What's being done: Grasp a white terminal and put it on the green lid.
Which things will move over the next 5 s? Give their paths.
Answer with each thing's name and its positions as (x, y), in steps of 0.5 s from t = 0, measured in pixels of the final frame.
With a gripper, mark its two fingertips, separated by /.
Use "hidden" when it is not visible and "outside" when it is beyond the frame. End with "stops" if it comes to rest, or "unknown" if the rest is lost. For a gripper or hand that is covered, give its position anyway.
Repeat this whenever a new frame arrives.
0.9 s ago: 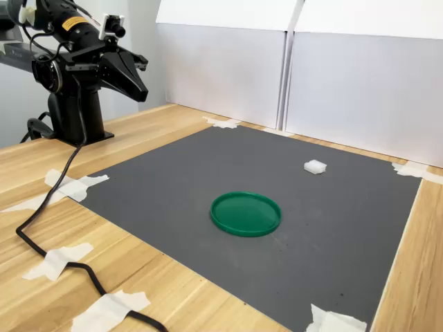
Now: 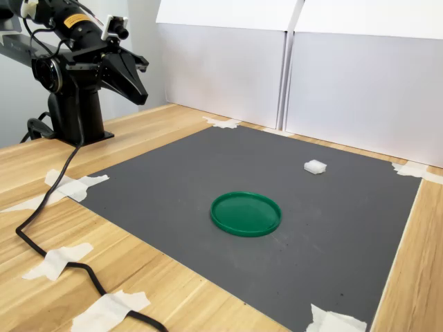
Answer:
gripper: (142, 101)/(142, 101) (164, 79)/(164, 79) (219, 78)/(219, 78) (278, 72)/(278, 72) (285, 95)/(302, 99) (305, 71)/(334, 77) (303, 110)/(327, 120) (303, 137)/(326, 149) (300, 151)/(321, 167) (301, 157)/(321, 174) (302, 163)/(315, 175)

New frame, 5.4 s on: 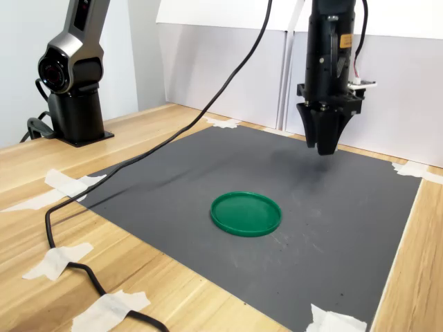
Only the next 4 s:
white terminal block: hidden hidden (243, 152) (241, 173) (238, 194) (237, 207) stops
gripper: (314, 148)/(324, 156) (300, 106)/(308, 111) (236, 150)/(235, 160) (228, 187)/(226, 199) (223, 201)/(224, 215) (230, 192)/(232, 215) (263, 77)/(262, 76) (192, 21)/(192, 21) (148, 79)/(148, 79)

